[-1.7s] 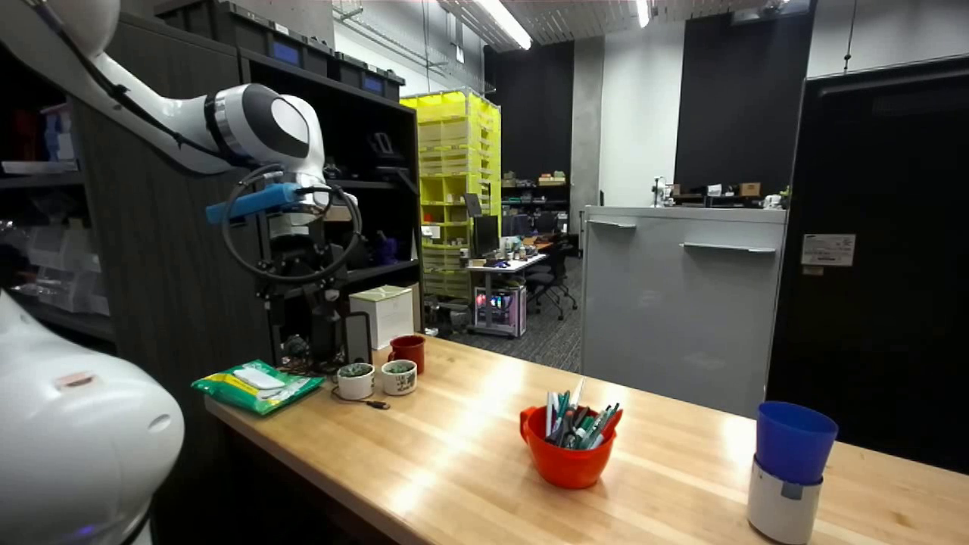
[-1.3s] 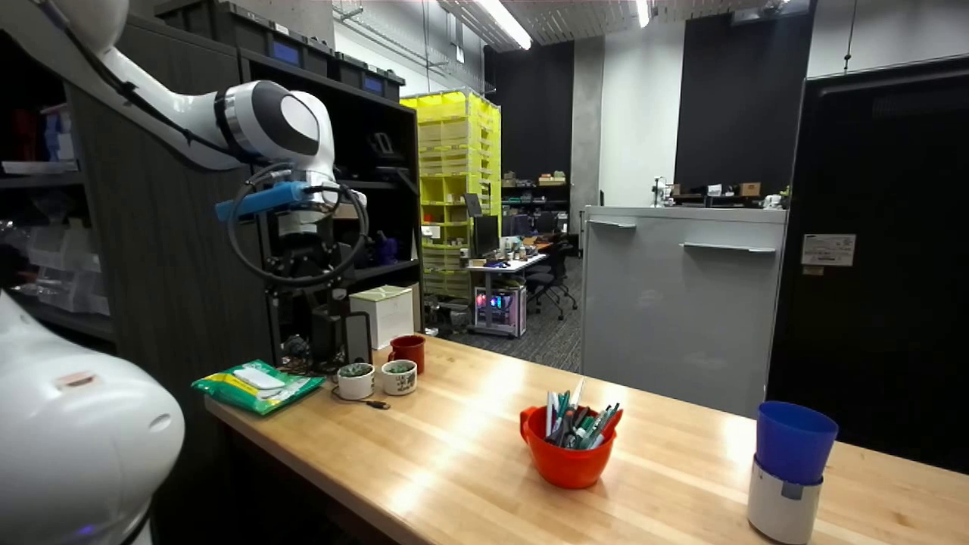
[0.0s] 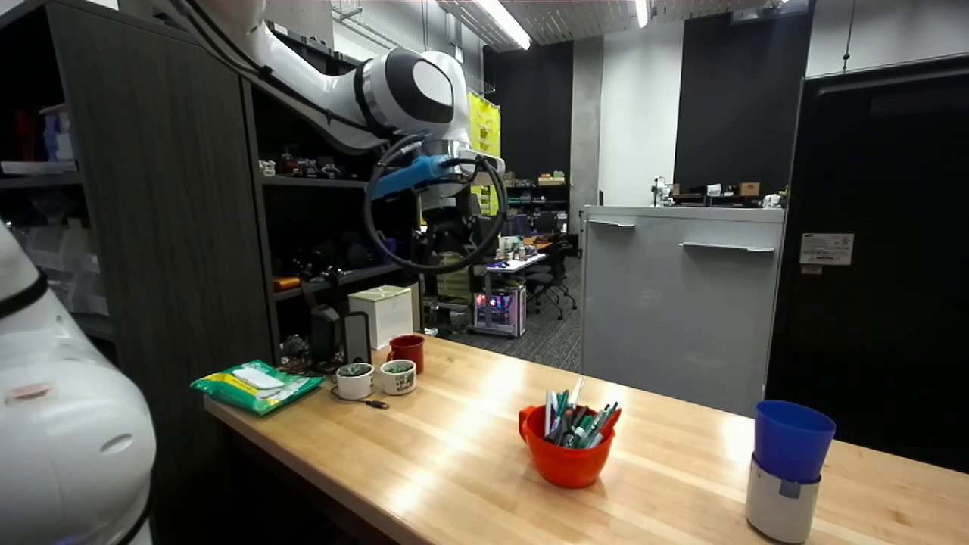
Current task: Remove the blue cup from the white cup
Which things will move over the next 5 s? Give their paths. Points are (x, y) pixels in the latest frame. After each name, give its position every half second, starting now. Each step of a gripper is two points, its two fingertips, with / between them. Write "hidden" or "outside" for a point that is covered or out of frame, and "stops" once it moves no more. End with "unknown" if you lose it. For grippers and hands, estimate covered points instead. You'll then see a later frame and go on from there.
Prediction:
gripper: (477, 297)/(434, 300) (477, 296)/(435, 299) (500, 295)/(457, 297) (562, 301)/(513, 300) (637, 308)/(579, 307) (712, 326)/(644, 321) (731, 328)/(661, 324) (736, 337)/(664, 333) (770, 364)/(693, 358) (782, 387)/(702, 376) (778, 396)/(699, 383)

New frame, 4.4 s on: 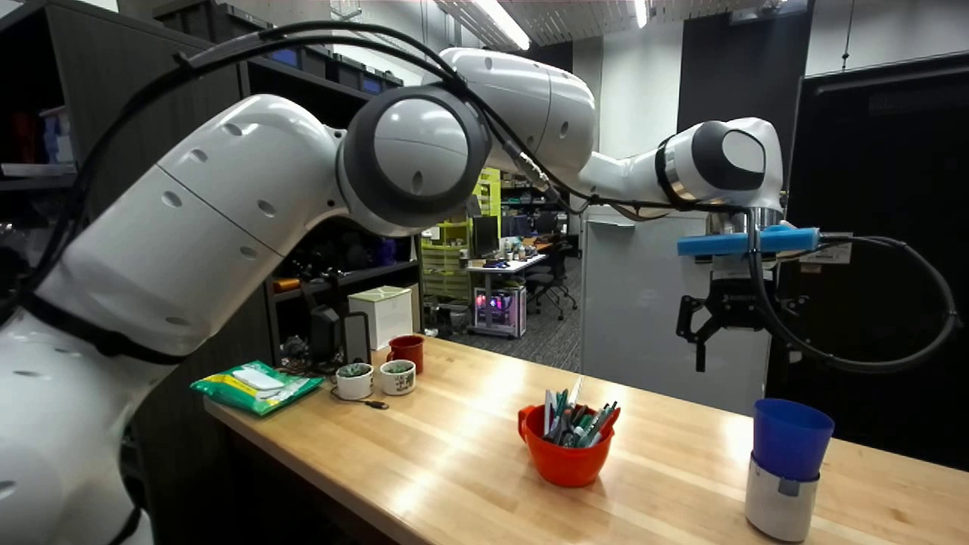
blue plastic cup: (792, 447) (792, 447) (792, 447) (792, 447) (789, 448) (791, 444) (795, 428) (785, 398) (737, 342) (659, 286) (586, 269)
gripper: (783, 384)/(704, 374) (777, 394)/(698, 382) (784, 408)/(705, 395) (782, 430)/(703, 414) (767, 436)/(716, 425) (753, 419)/(747, 418) (761, 403)/(758, 403) (753, 372)/(750, 372) (707, 312)/(705, 312) (633, 262)/(630, 263) (563, 248)/(562, 248)

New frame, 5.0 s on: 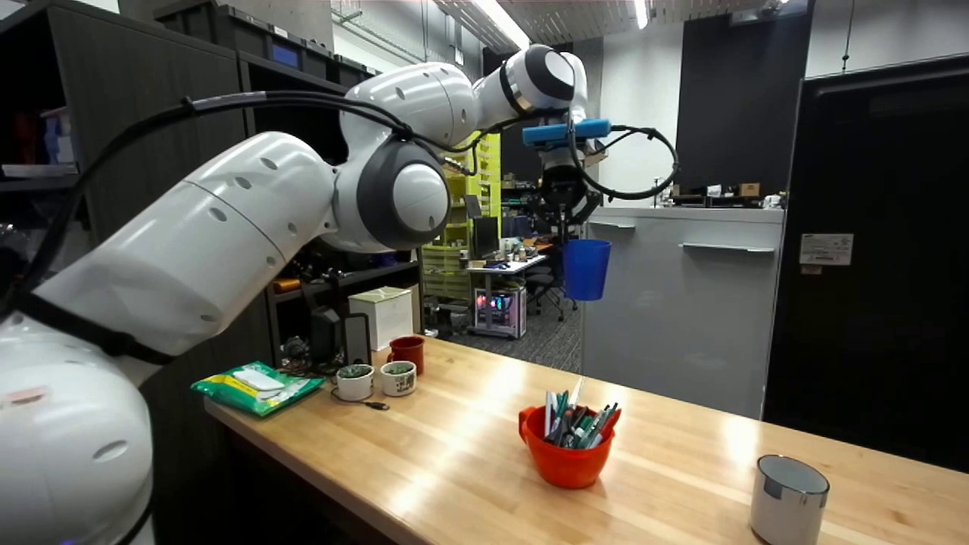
blue plastic cup: (586, 269) (548, 267) (536, 269) (527, 271) (527, 271) (522, 278) (517, 285) (514, 296) (517, 318) (522, 339) (528, 360)
gripper: (563, 248)/(562, 248) (526, 246)/(525, 246) (508, 248)/(507, 248) (507, 249)/(505, 249) (507, 249)/(505, 249) (505, 252)/(503, 252) (496, 258)/(494, 258) (496, 278)/(494, 278) (500, 300)/(499, 300) (506, 322)/(504, 322) (511, 343)/(510, 343)

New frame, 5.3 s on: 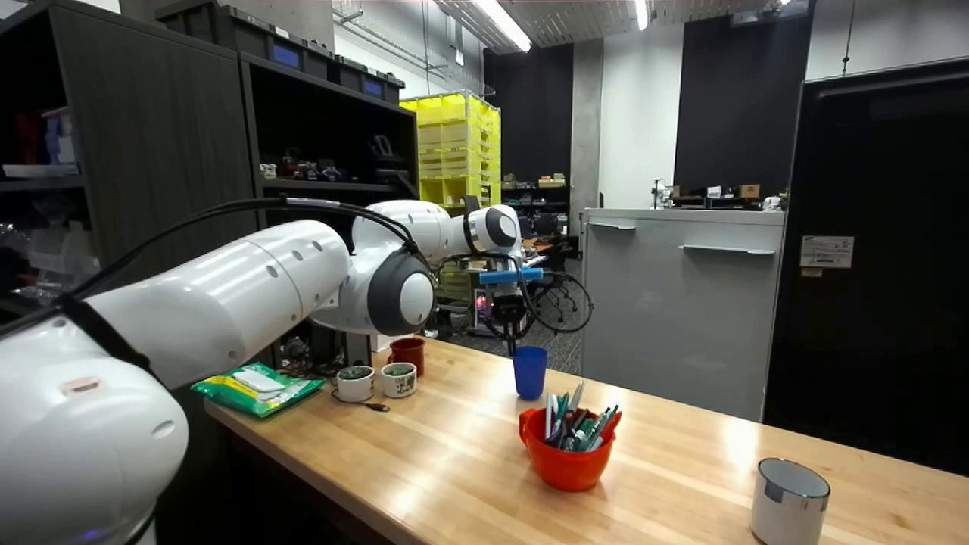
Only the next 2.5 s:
gripper: (513, 354)/(511, 354) (517, 359)/(507, 359) (526, 345)/(497, 348) (533, 298)/(496, 303) (537, 254)/(498, 259) (552, 241)/(509, 242)

